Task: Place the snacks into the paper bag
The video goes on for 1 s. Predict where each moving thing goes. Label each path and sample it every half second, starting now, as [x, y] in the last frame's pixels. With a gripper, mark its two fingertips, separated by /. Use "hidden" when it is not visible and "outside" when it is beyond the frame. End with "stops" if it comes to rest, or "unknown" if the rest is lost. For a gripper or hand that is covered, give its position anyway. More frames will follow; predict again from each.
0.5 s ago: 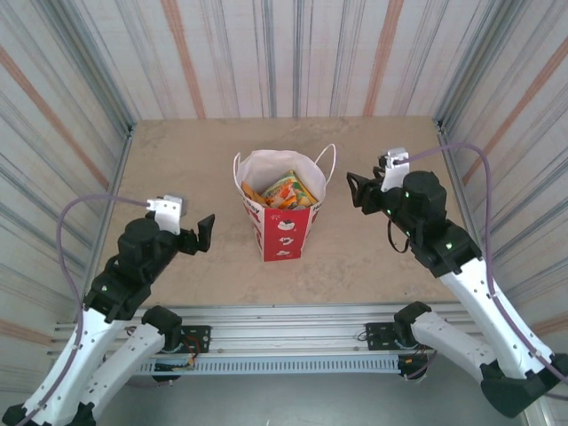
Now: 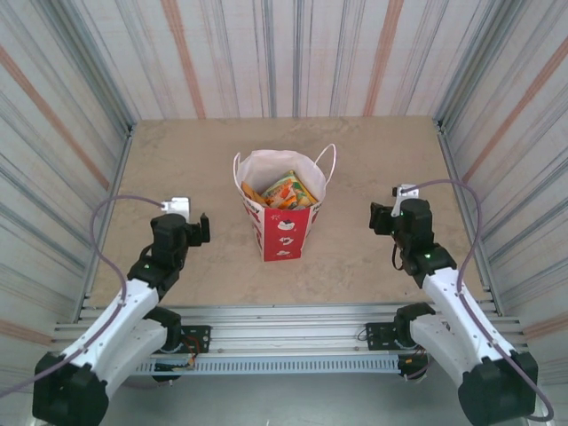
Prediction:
robot's left gripper: [169, 216]/[203, 215] [164, 215]/[195, 213] [170, 198]/[200, 198]

